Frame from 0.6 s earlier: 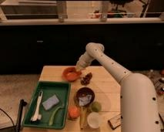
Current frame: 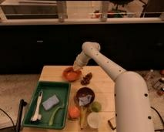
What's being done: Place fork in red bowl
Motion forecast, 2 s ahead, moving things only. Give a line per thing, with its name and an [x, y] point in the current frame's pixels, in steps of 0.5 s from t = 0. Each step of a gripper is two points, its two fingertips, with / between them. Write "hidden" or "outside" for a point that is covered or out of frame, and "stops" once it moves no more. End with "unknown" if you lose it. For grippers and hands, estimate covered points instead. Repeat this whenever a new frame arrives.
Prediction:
robot's right gripper: [74, 69]/[74, 68] [73, 71]/[71, 67] [74, 74]/[70, 63] [75, 75]/[70, 63] [75, 75]/[70, 63]

